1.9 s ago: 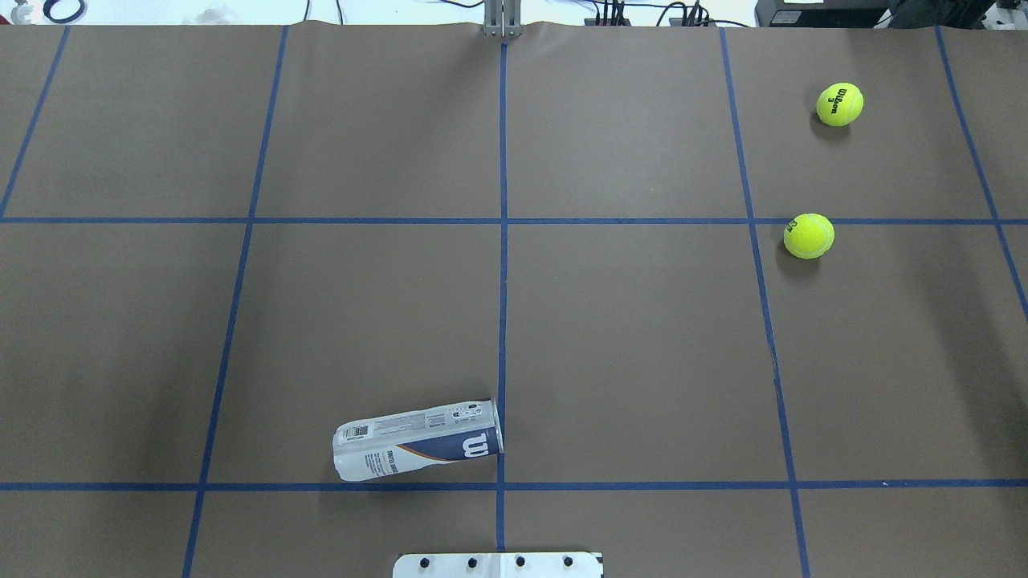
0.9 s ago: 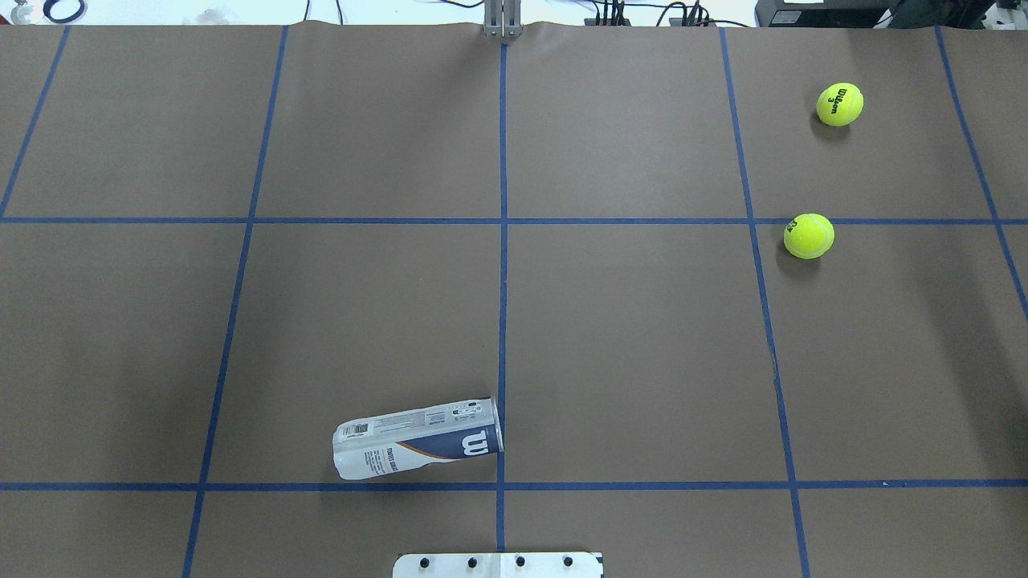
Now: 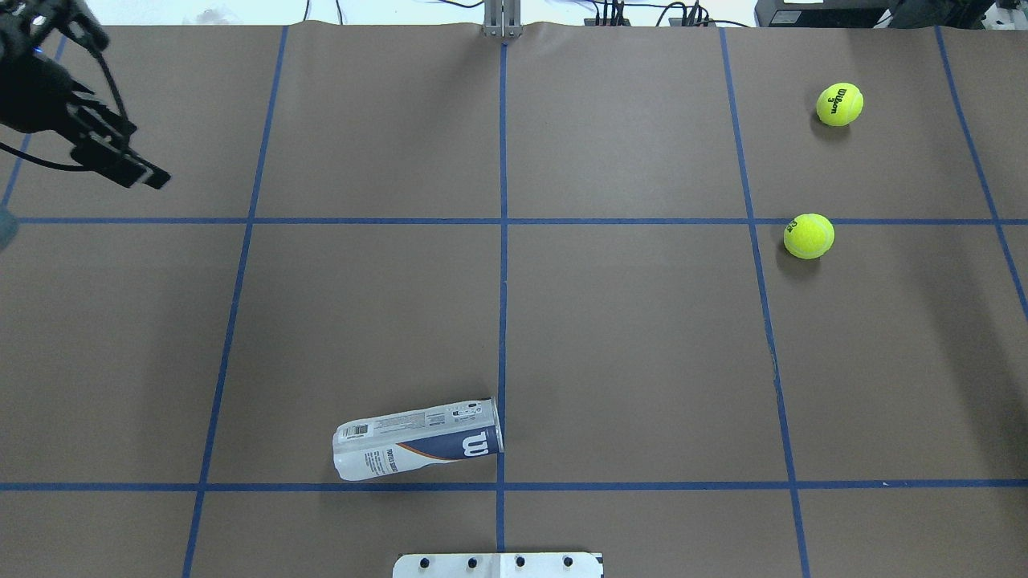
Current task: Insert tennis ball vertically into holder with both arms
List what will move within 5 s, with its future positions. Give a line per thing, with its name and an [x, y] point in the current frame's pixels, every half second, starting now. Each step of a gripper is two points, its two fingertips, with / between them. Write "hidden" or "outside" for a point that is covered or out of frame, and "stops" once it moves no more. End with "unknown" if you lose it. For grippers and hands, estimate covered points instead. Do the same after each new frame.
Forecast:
robot's left gripper: [137, 137]/[167, 184] [339, 174]/[365, 233] [432, 262]/[455, 328] [463, 317]/[483, 385] [473, 345]/[490, 412] [483, 361]/[499, 426] [487, 372]/[502, 438] [488, 390]/[502, 455] stops

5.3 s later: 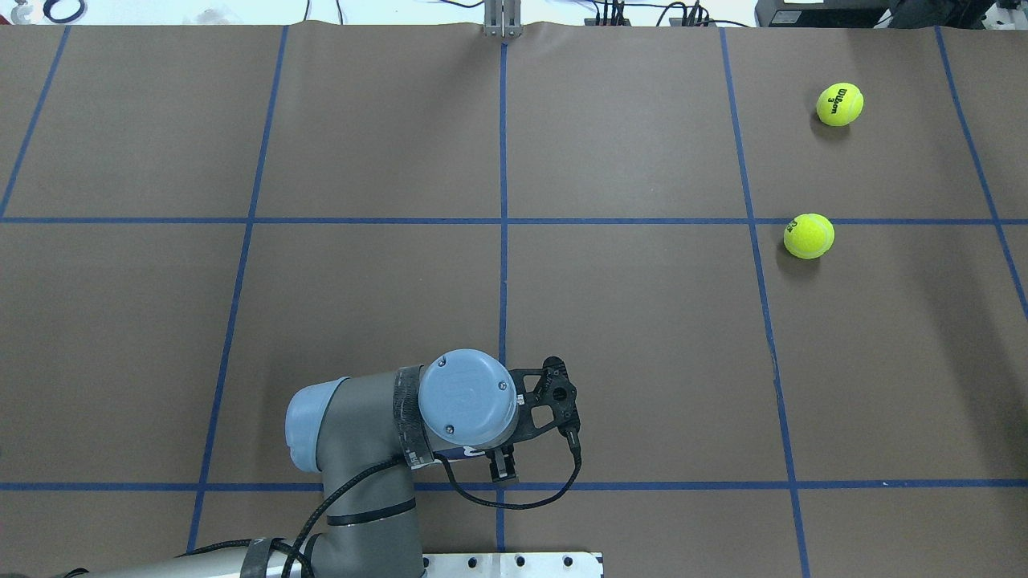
clear Wilson tennis ball can: [418, 440] [418, 440] [426, 409] [438, 311] [487, 175] [473, 176] [460, 177] [448, 180] [448, 189] [442, 197] [429, 204]
robot's left gripper: [491, 395]/[505, 457] [494, 398]/[506, 455] [511, 367]/[526, 422] [506, 230]/[536, 291] [514, 78]/[567, 130] [512, 43]/[565, 79] [450, 96]/[492, 128] [434, 114]/[472, 147] [430, 126]/[469, 157] [428, 135]/[466, 166] [405, 146]/[442, 177]

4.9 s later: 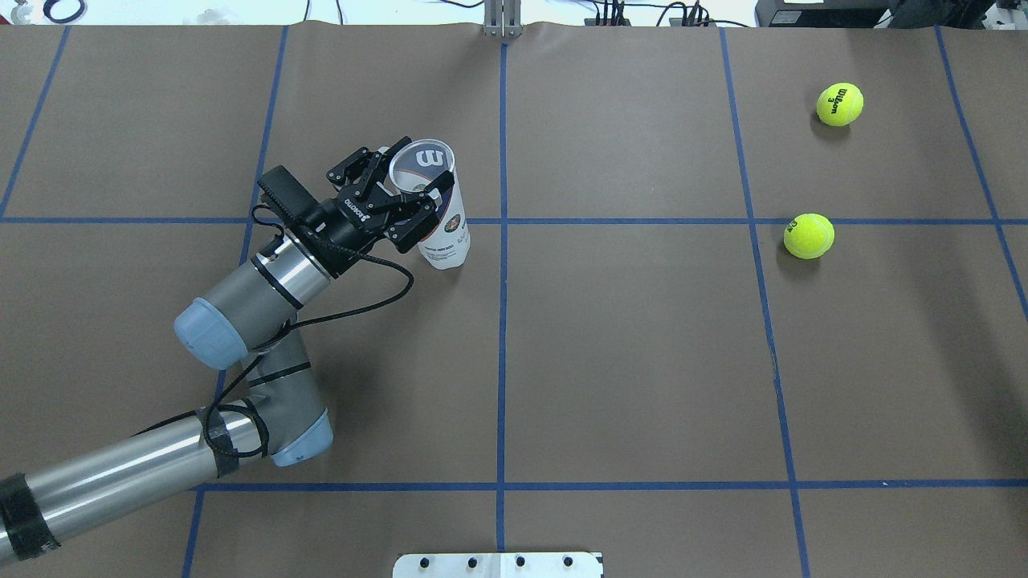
clear Wilson tennis ball can: [432, 202] [421, 208] [423, 220] stops
robot's left gripper: [413, 143]/[450, 173] [400, 149]/[436, 180] [391, 149]/[435, 186] [397, 137]/[441, 177] [389, 128]/[435, 171] [297, 171]/[338, 218] [253, 214]/[287, 258] [255, 224]/[289, 265] [258, 223]/[292, 264] stops
robot's right gripper: outside outside outside outside outside outside outside [901, 222]/[961, 219] [810, 216]/[867, 212] [787, 227]/[840, 221] [777, 235]/[830, 228]

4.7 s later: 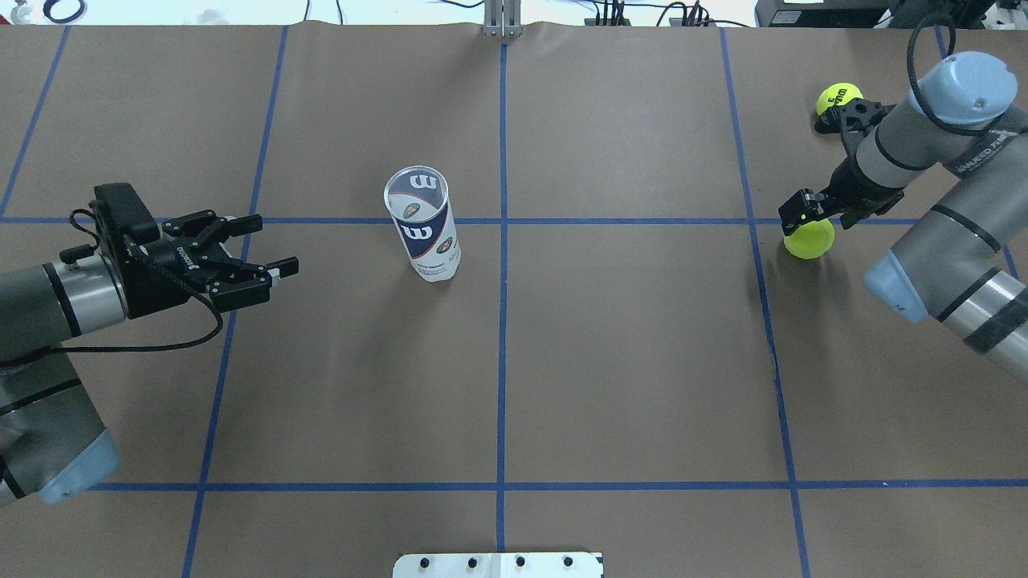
yellow tennis ball: [808, 236] [808, 236] [798, 213] [787, 187] [762, 162] [743, 153] [728, 148] [717, 146] stops
robot's left gripper: [264, 223]/[297, 262] [263, 223]/[297, 263] [263, 223]/[297, 263] [275, 220]/[309, 259] [328, 227]/[362, 264] [357, 244]/[392, 280] [377, 251]/[414, 290] [387, 246]/[425, 284] [399, 238]/[438, 275] [405, 229]/[444, 267] [408, 222]/[447, 260]
robot's right gripper: [783, 230]/[836, 223] [775, 237]/[827, 230] [777, 230]/[814, 225] [762, 188]/[800, 184] [733, 158]/[773, 158] [717, 149]/[758, 151] [702, 144]/[743, 147] [689, 142]/[730, 146] stops

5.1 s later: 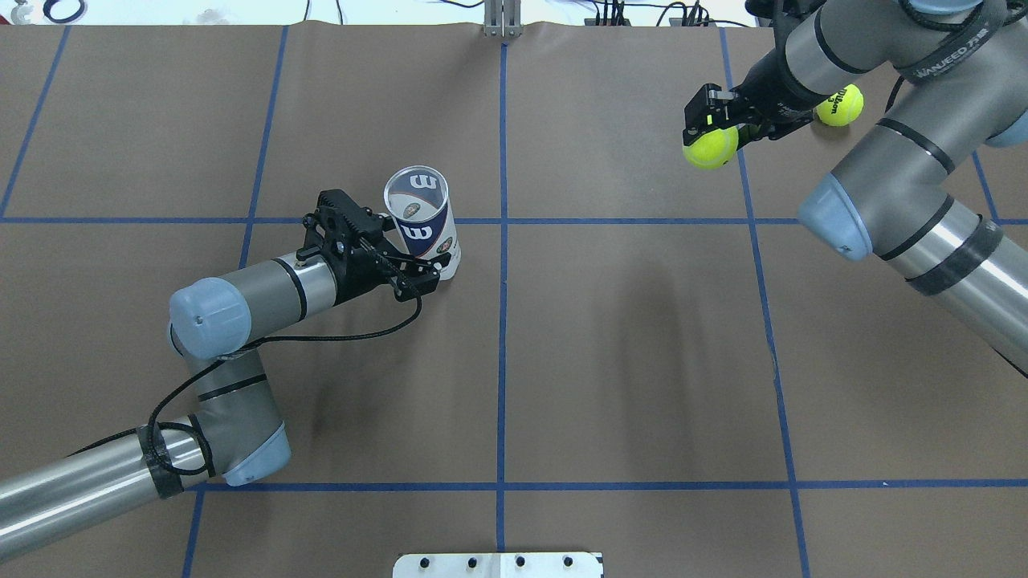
yellow tennis ball: [710, 144] [679, 137] [608, 144] [544, 149] [487, 154] [451, 157] [424, 158] [406, 165] [407, 169] [410, 174] [415, 183]
robot's right gripper: [683, 140]/[724, 144] [655, 131]/[697, 137] [583, 135]/[627, 146] [516, 141]/[563, 155] [455, 142]/[505, 159] [422, 141]/[473, 156] [389, 136]/[441, 152] [379, 159]/[431, 172] [377, 161]/[429, 174] [384, 163]/[435, 176] [383, 162]/[438, 176]

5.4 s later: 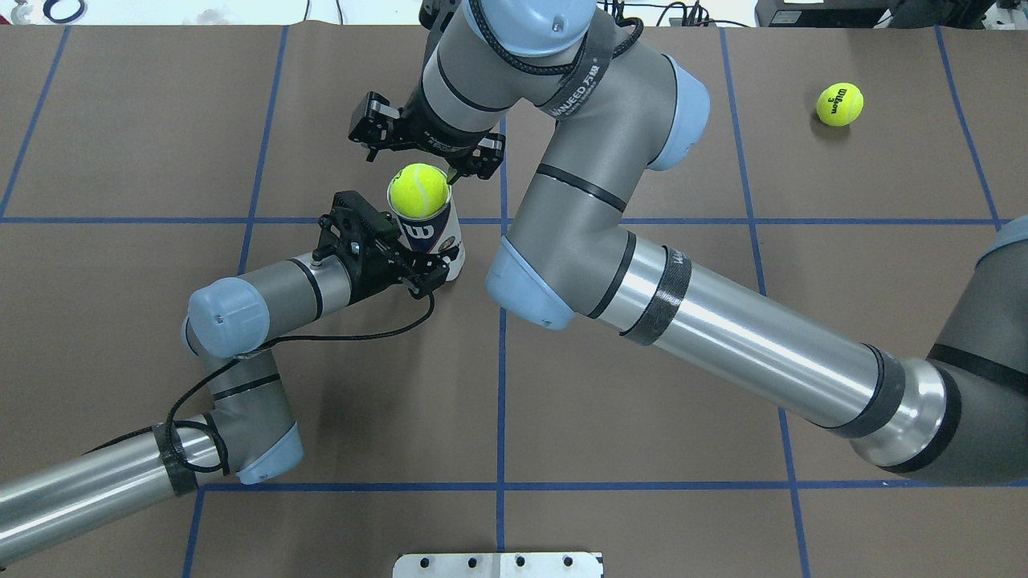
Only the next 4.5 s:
yellow tennis ball: [419, 191] [419, 191] [419, 191] [426, 222] stops
robot's right gripper: [374, 157]/[446, 177] [370, 153]/[441, 174] [399, 162]/[408, 165] [418, 178]/[418, 178] [421, 157]/[421, 157] [497, 60]/[531, 73] [727, 9]/[784, 17] [849, 42]/[901, 32] [846, 82]/[894, 66] [836, 101]/[884, 82]

